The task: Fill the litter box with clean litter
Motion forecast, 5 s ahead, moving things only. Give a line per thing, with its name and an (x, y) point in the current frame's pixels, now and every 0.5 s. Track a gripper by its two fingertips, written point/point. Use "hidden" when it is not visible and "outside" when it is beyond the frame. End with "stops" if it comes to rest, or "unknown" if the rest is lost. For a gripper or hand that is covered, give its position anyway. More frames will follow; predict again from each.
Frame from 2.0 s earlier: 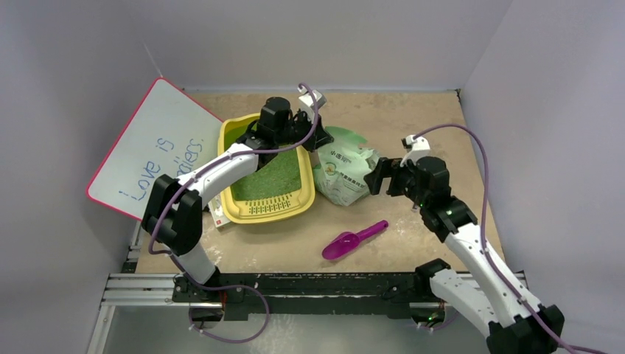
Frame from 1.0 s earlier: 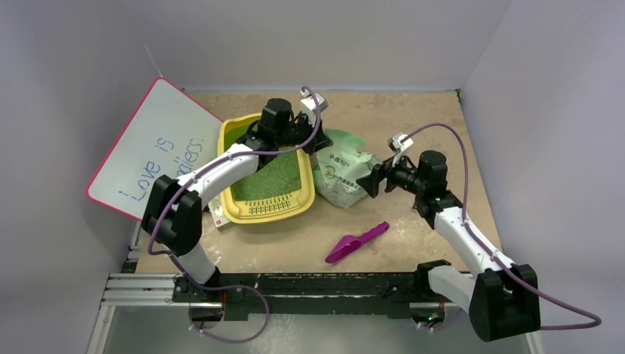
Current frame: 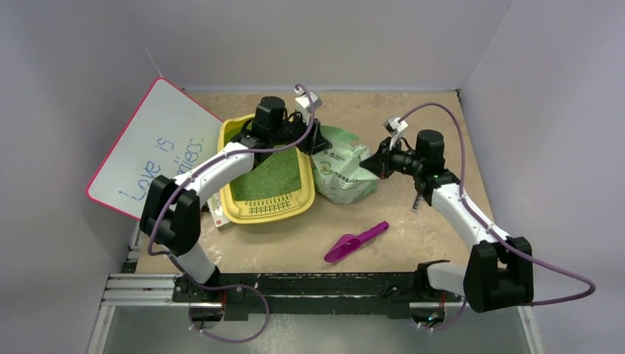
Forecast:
light green litter bag: (345, 165) (346, 163) (348, 161) (349, 158) (349, 158) (348, 158) (348, 160) (347, 159) (345, 156) stops
robot's left gripper: (325, 138)/(331, 145) (328, 149)/(328, 150) (325, 136)/(325, 136) (326, 132)/(326, 132) (326, 132)/(326, 132) (323, 131)/(326, 134) (326, 143)/(330, 150) (321, 141)/(322, 141) (317, 139)/(318, 139) stops
robot's right gripper: (360, 162)/(360, 162) (364, 161)/(364, 161) (380, 147)/(395, 137) (376, 169)/(387, 154) (373, 170)/(381, 154) (371, 157)/(371, 157) (373, 155)/(373, 155) (377, 155)/(384, 145) (384, 155)/(401, 140) (376, 166)/(387, 151) (364, 156)/(365, 154)

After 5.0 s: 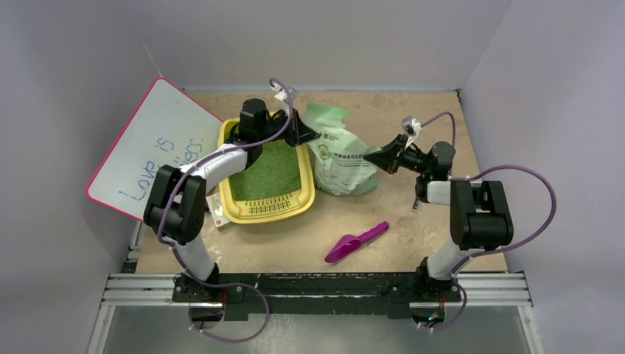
robot's left gripper: (318, 134)/(319, 134) (319, 135)/(319, 135) (318, 136)/(318, 137) (316, 136)/(317, 136) (315, 136)/(315, 137) (315, 135)/(316, 135) (314, 136)/(315, 136) (313, 135)/(314, 136) (311, 137)/(312, 137) (307, 139)/(313, 143) (316, 133)/(321, 136)

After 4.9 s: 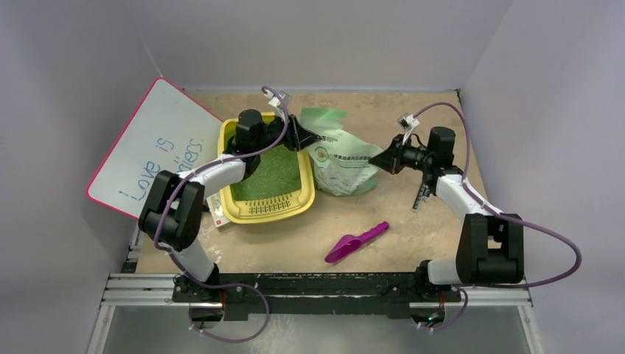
robot's right gripper: (370, 159)/(370, 159) (370, 160)/(370, 160) (370, 160)/(372, 159) (367, 160)/(375, 154) (363, 158)/(371, 151) (361, 158)/(371, 149) (360, 154)/(367, 146) (363, 152)/(363, 152) (367, 160)/(373, 153) (373, 154)/(373, 154) (378, 155)/(378, 155)

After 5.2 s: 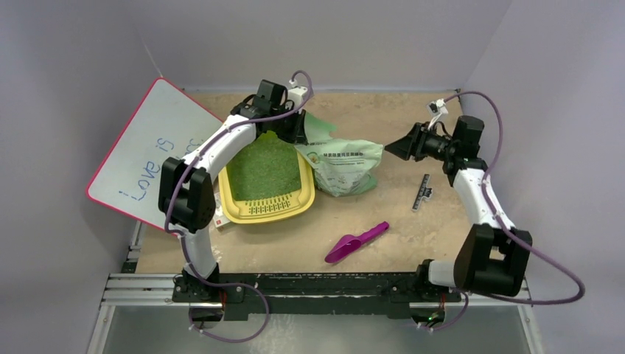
light green litter bag: (340, 156) (340, 156) (339, 156) (339, 155) (342, 156) (344, 162) (346, 168) (345, 171) (345, 169) (345, 168) (344, 161)
robot's left gripper: (306, 141)/(306, 142) (310, 137)/(310, 138) (310, 140)/(311, 140) (300, 133)/(309, 138) (322, 125)/(330, 148) (335, 142)/(336, 166) (341, 158)/(341, 159) (337, 157)/(337, 158) (335, 158)/(335, 159) (333, 158)/(333, 159) (333, 148)/(330, 168)
robot's right gripper: (385, 147)/(392, 145) (354, 163)/(363, 140) (351, 164)/(354, 150) (353, 158)/(353, 158) (355, 158)/(355, 158) (353, 158)/(353, 158) (355, 158)/(356, 156) (364, 161)/(370, 144) (361, 168)/(366, 149) (361, 164)/(363, 159) (362, 164)/(363, 164)

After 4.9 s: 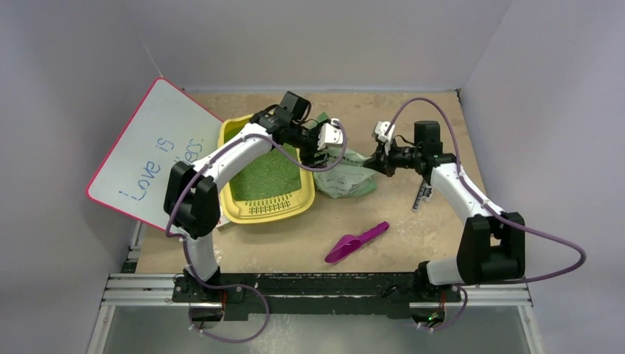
robot's left gripper: (331, 148)/(329, 167) (339, 157)/(339, 158) (334, 157)/(334, 157) (335, 157)/(335, 158) (331, 145)/(331, 153) (331, 158)/(331, 159) (330, 154)/(330, 155) (330, 154)/(330, 155) (330, 154)/(330, 155) (331, 151)/(332, 158) (334, 145)/(335, 161)
robot's right gripper: (363, 164)/(363, 164) (368, 162)/(368, 162) (372, 160)/(382, 140) (352, 157)/(353, 152) (356, 160)/(356, 160) (357, 162)/(357, 160) (376, 159)/(392, 142) (396, 176)/(421, 188) (430, 179)/(444, 196) (426, 184)/(435, 195) (425, 184)/(426, 184)

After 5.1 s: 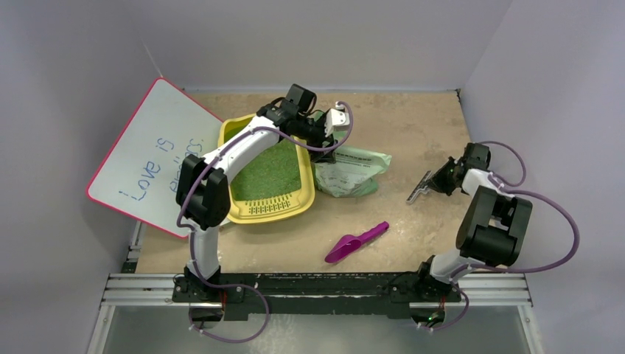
black bag clip: (420, 188) (429, 171) (433, 157) (417, 142) (390, 141) (378, 142) (375, 143) (372, 144) (369, 143) (367, 140) (365, 138)
robot's left gripper: (335, 142)/(336, 161) (337, 133)/(340, 156) (338, 120)/(345, 143) (342, 103)/(355, 122) (351, 92)/(360, 102) (369, 117)/(381, 123) (367, 116)/(378, 118) (369, 120)/(375, 121) (372, 120)/(376, 121) (372, 120)/(376, 121) (365, 115)/(369, 116)
robot's right gripper: (427, 183)/(427, 184) (438, 168)/(439, 168) (440, 154)/(440, 154) (429, 136)/(429, 136) (391, 141)/(391, 141) (382, 137)/(383, 137) (374, 139)/(374, 138) (374, 135)/(374, 135) (364, 137)/(380, 131) (360, 139)/(381, 133) (370, 137)/(388, 133)

